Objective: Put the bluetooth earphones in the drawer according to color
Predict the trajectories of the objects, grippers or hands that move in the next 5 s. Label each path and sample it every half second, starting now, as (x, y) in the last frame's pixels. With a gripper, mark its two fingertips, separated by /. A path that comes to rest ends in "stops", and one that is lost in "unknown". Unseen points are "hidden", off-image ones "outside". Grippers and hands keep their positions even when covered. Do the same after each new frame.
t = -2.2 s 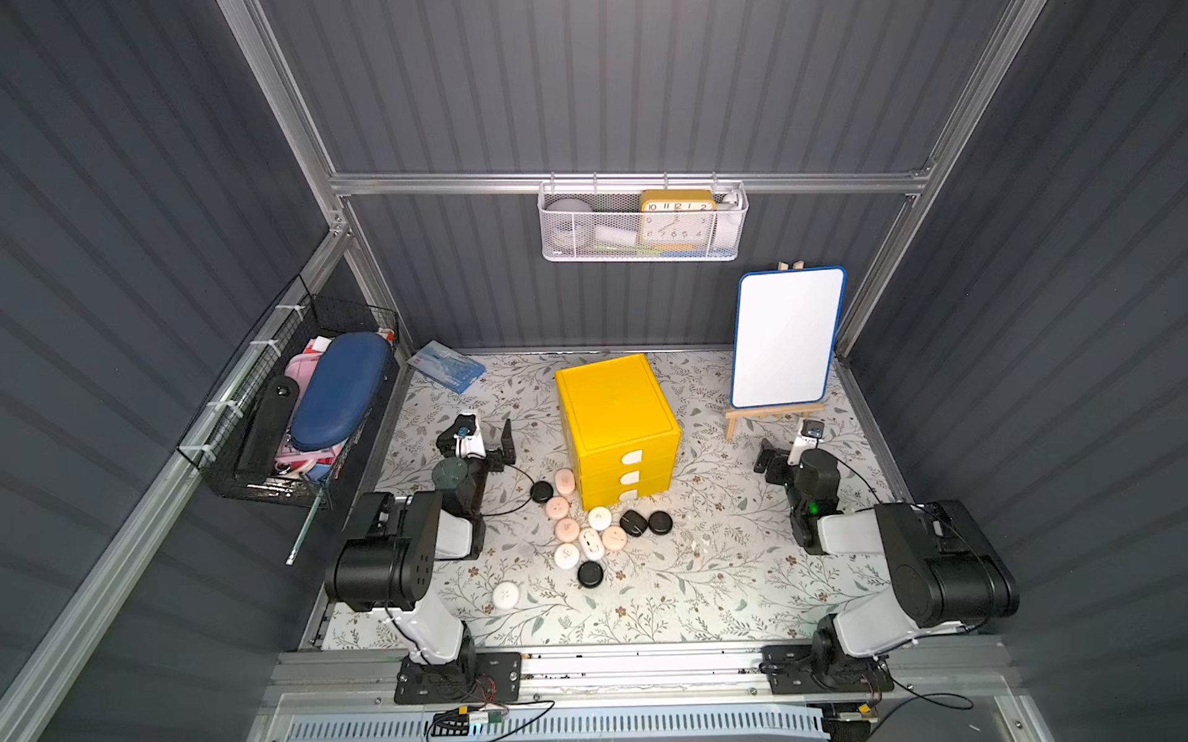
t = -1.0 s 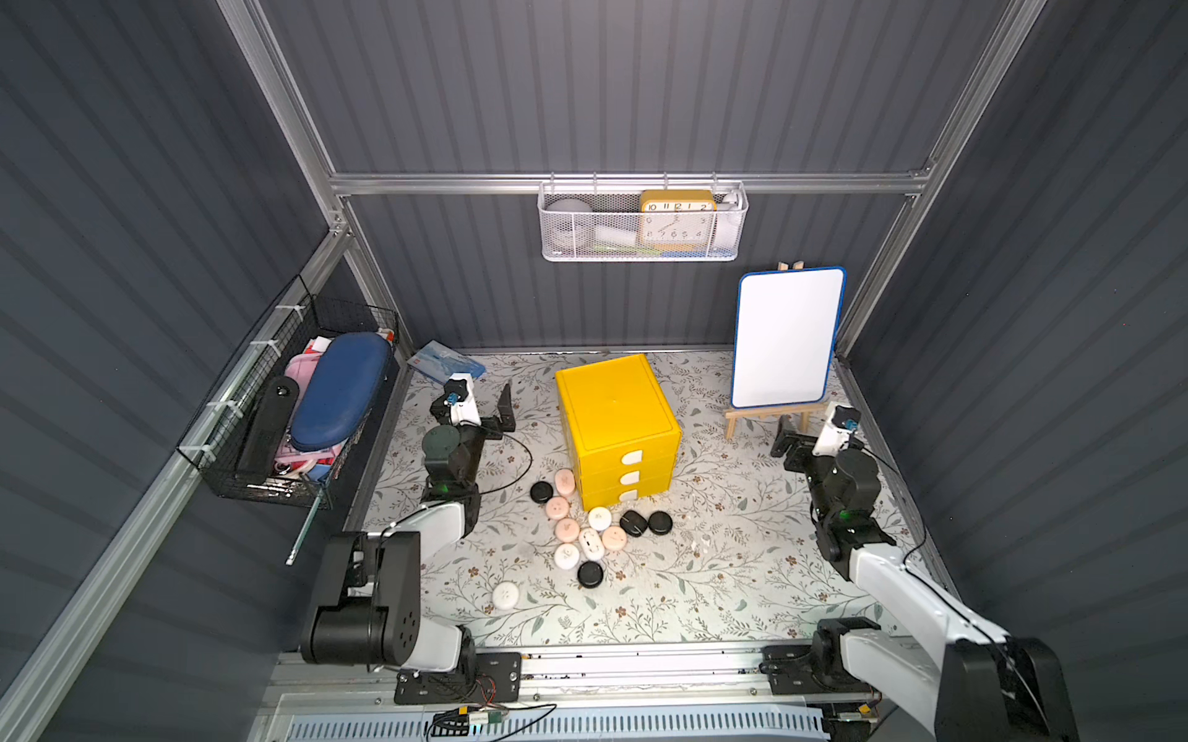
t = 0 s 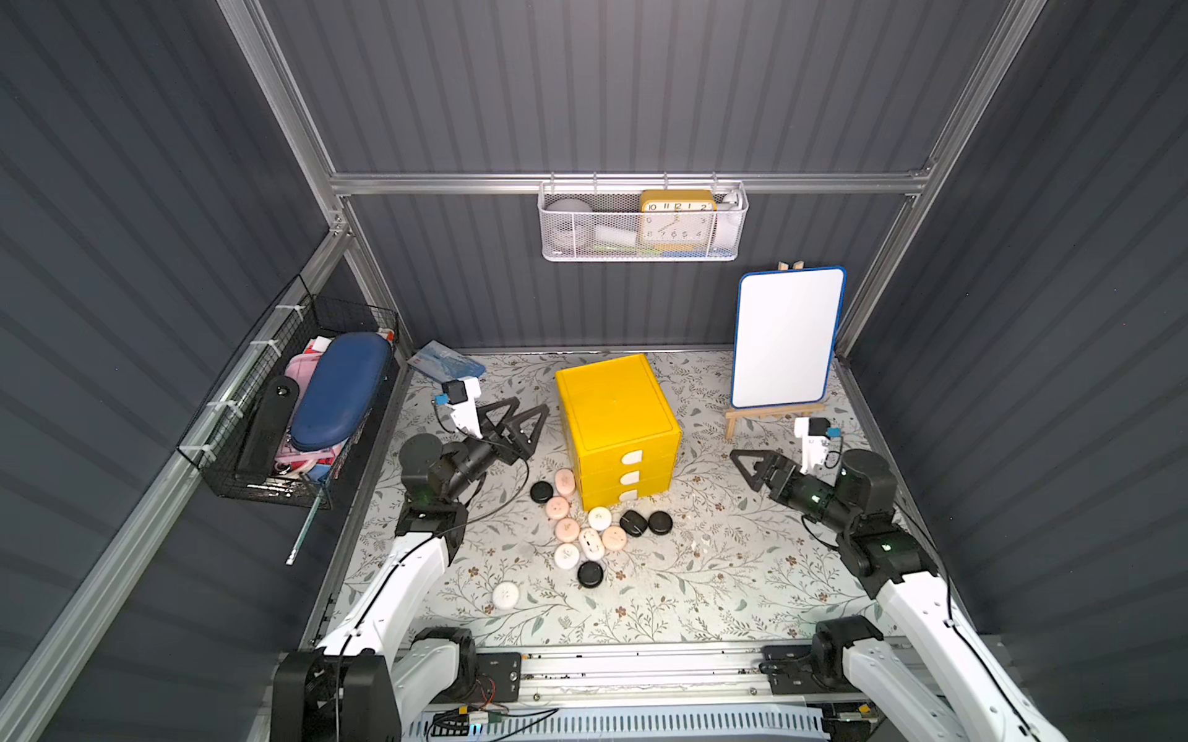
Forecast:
yellow drawer cabinet: (618, 429) (618, 428) (616, 422) (614, 404) (612, 403) stops
yellow drawer with white handle: (620, 416) (620, 415) (618, 409) (616, 389) (613, 387) stops
robot's left gripper: (518, 401)/(546, 410) (548, 419)/(574, 430) (539, 424)/(568, 438) stops
robot's right gripper: (731, 454)/(754, 463) (653, 468)/(677, 466) (629, 440)/(658, 440) (634, 420)/(658, 420) (628, 423)/(648, 422) (627, 421)/(643, 420) (642, 444)/(655, 443) (634, 436)/(666, 435) (626, 416)/(647, 417) (634, 417)/(644, 417) (642, 431)/(659, 430)

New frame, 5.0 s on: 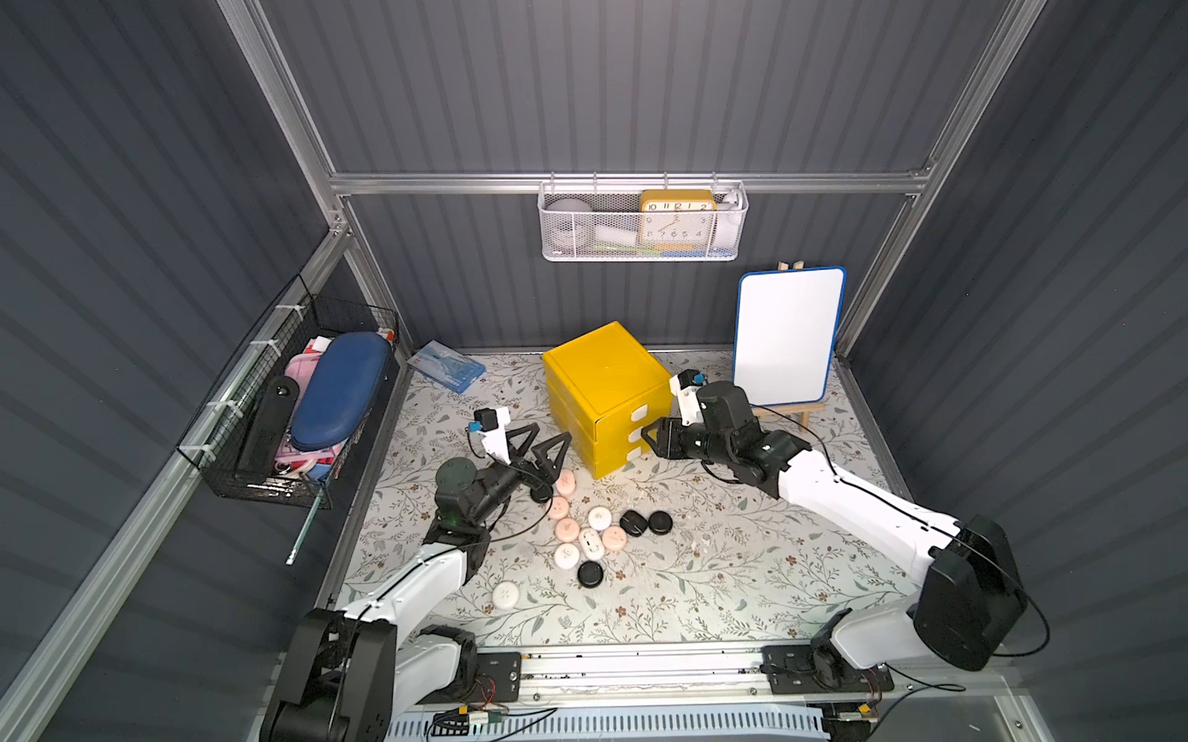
robot's left gripper: (537, 428)/(568, 437) (534, 341)/(570, 336) (550, 360)/(583, 354) stops
robot's right gripper: (642, 431)/(659, 430) (626, 419)/(647, 417) (623, 412)/(647, 410) (630, 410)/(646, 408) (636, 412)/(646, 411) (644, 418)/(668, 415) (633, 405)/(663, 406) (633, 402)/(651, 403) (634, 402)/(647, 403) (643, 411)/(652, 410) (640, 410)/(660, 409)

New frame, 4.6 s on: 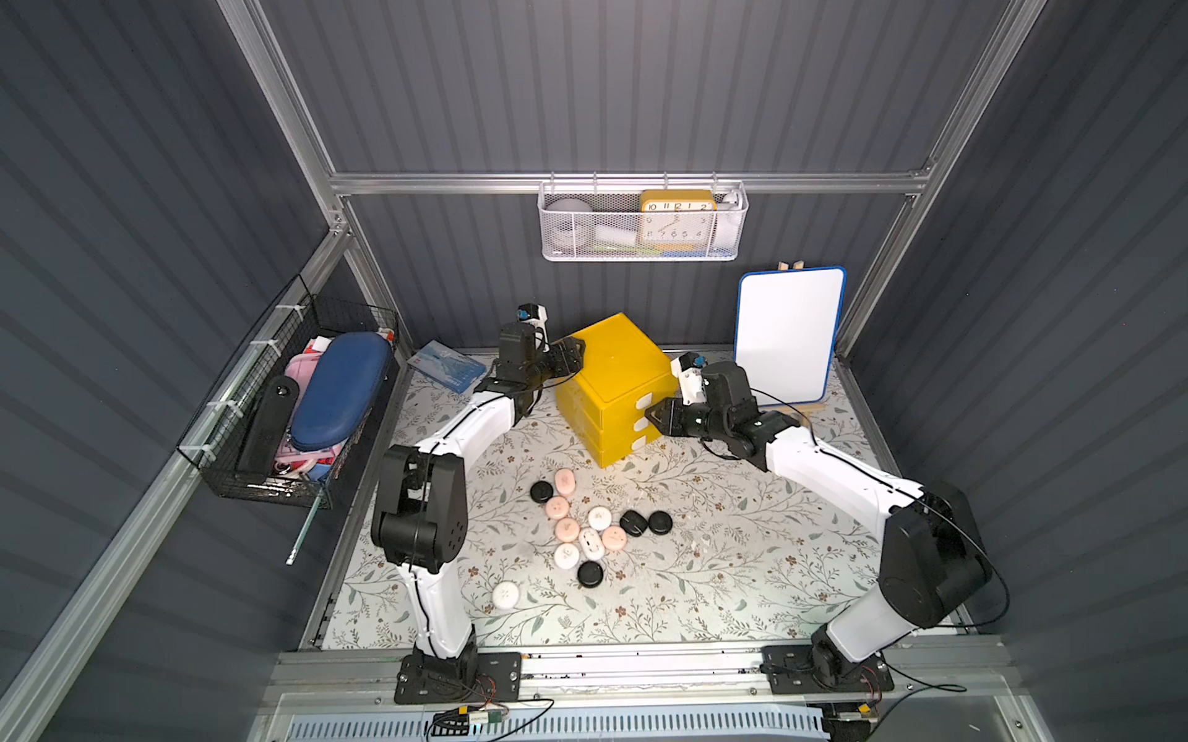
yellow drawer with white handle: (618, 373) (618, 373) (618, 373) (618, 372) (618, 371) (616, 370) (613, 368) (618, 375) (633, 394) (647, 412) (651, 416)
robot's right gripper: (645, 412)/(654, 412) (637, 405)/(659, 404) (628, 401)/(650, 401) (631, 399)/(649, 400) (631, 399)/(650, 397) (630, 400)/(648, 398) (624, 403)/(638, 401) (630, 405)/(645, 403) (646, 427)/(661, 424) (659, 450)/(674, 446) (663, 454)/(686, 448)

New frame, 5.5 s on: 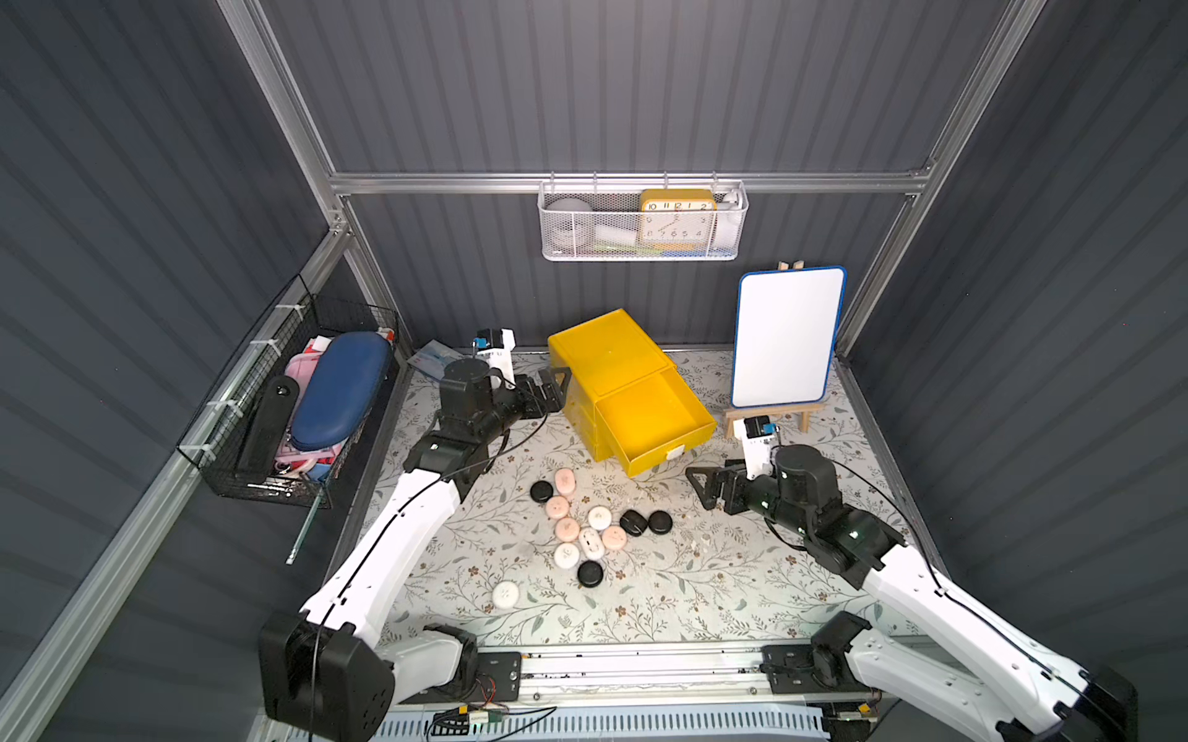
black earphone case: (659, 523) (659, 523) (659, 523) (659, 523) (659, 518) (666, 528) (666, 516) (670, 475) (675, 430) (670, 434) (670, 440)
robot's left gripper: (526, 377)/(567, 373) (517, 456)/(555, 446) (522, 472)/(557, 460) stops
robot's right gripper: (688, 471)/(725, 461) (702, 508)/(738, 504) (674, 533)/(703, 524) (661, 539)/(687, 526) (648, 518)/(673, 508) (657, 532)/(677, 522) (660, 526)/(680, 516) (656, 480)/(675, 469) (666, 419)/(687, 414) (663, 416)/(703, 406) (717, 449)/(759, 446)

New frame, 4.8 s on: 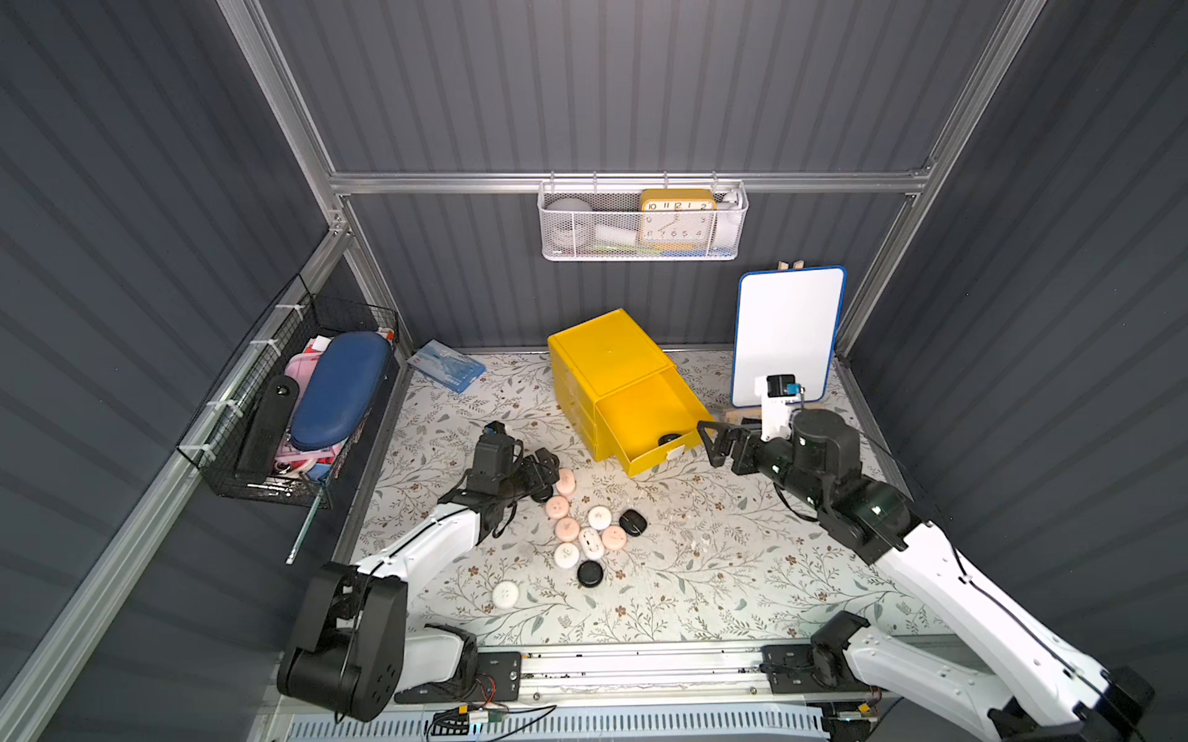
black earphone case: (540, 492) (540, 492) (540, 492) hidden hidden hidden hidden (674, 408) (677, 415) (681, 423) (683, 429)
robot's left gripper: (521, 476)/(555, 462) (520, 482)/(549, 467) (523, 486)/(552, 471) (527, 495)/(552, 483) (527, 494)/(548, 486) (549, 417)/(572, 410) (626, 379)/(658, 377) (588, 394)/(636, 392) (556, 466)/(600, 459) (545, 483)/(588, 472) (541, 481)/(583, 470)
robot's right gripper: (699, 425)/(741, 420) (729, 464)/(771, 465) (729, 463)/(771, 466) (729, 464)/(772, 467) (730, 464)/(773, 466) (726, 476)/(767, 481) (714, 489)/(752, 492) (699, 509)/(729, 503) (664, 533)/(692, 516) (647, 543)/(672, 526) (628, 529)/(653, 512)

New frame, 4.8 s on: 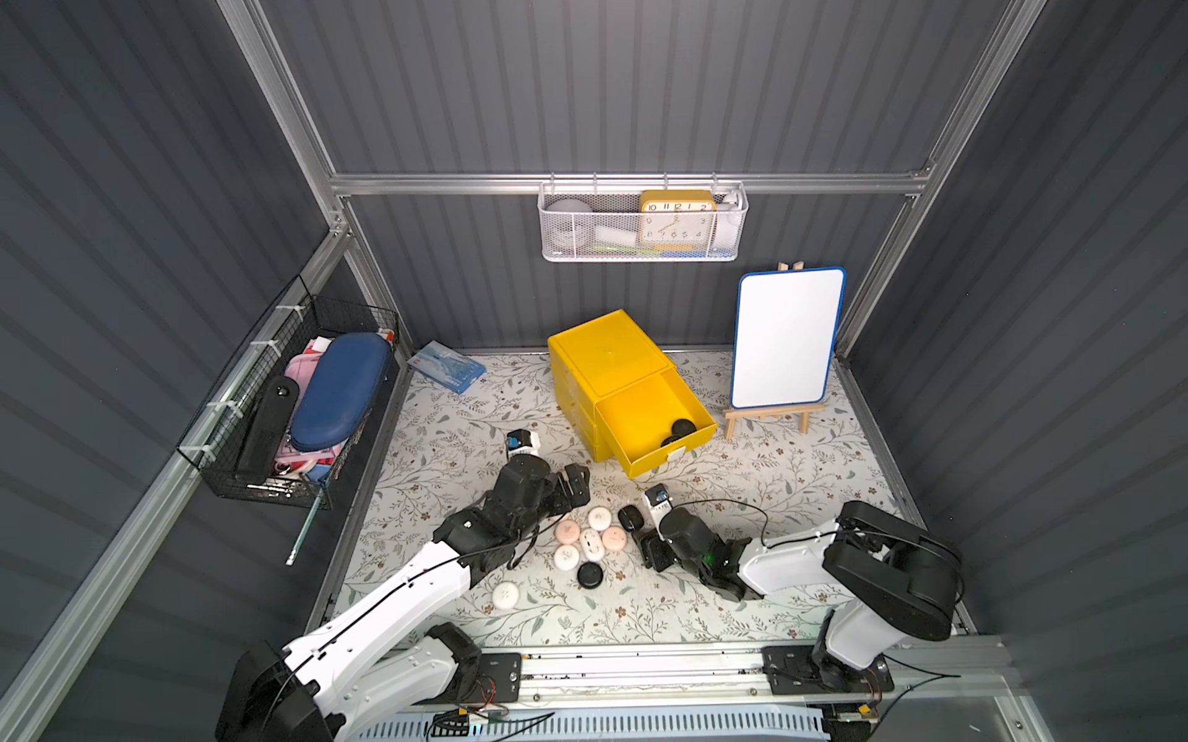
black earphone case: (629, 518) (627, 516) (626, 519) (633, 530) (623, 506) (641, 427) (637, 443) stops
robot's left gripper: (541, 481)/(584, 470) (540, 481)/(582, 469) (539, 480)/(581, 468) (537, 481)/(579, 469) (533, 482)/(576, 469) (533, 483)/(575, 470) (541, 490)/(583, 479) (556, 520)/(598, 513) (563, 561)/(604, 556) (575, 588)/(612, 587) (582, 577)/(611, 575)
robot's right gripper: (634, 535)/(660, 518) (617, 526)/(646, 506) (618, 525)/(636, 512) (627, 538)/(644, 523) (614, 515)/(630, 499) (630, 428)/(650, 419) (643, 419)/(685, 408) (693, 439)/(738, 434) (712, 461)/(758, 462) stops

